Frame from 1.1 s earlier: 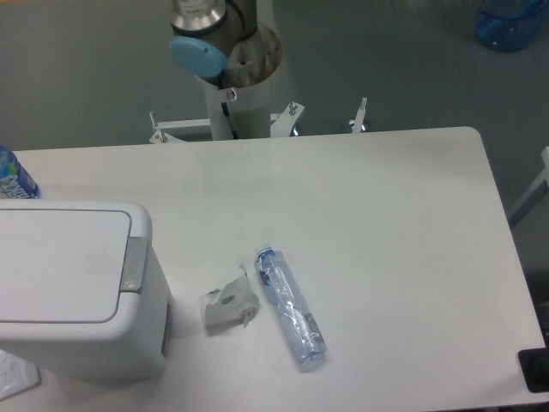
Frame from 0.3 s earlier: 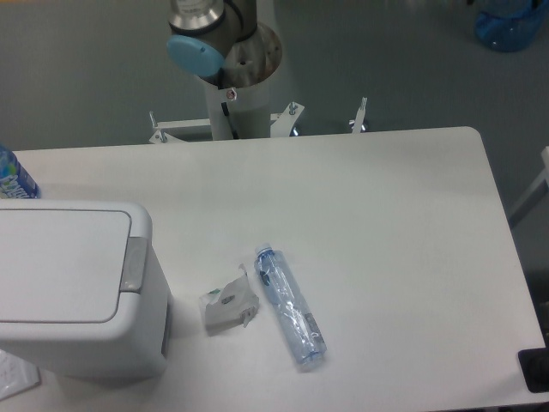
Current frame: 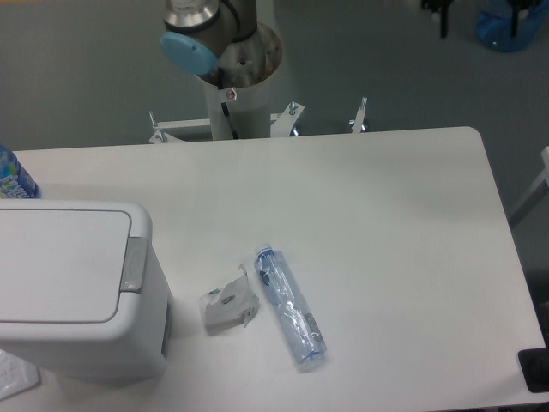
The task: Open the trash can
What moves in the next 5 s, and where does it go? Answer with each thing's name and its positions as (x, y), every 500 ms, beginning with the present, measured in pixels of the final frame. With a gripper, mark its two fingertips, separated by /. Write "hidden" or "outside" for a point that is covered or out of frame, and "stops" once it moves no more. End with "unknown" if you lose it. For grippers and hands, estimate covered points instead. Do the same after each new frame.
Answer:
gripper: (516, 29)/(449, 32) (459, 70)/(392, 75) (409, 124)/(343, 131) (340, 174)/(276, 179) (287, 228)/(222, 230) (236, 255)/(170, 253) (221, 260)/(154, 258) (218, 265)/(151, 263) (217, 267)/(152, 265) (216, 264)/(148, 262) (205, 265)/(138, 262)

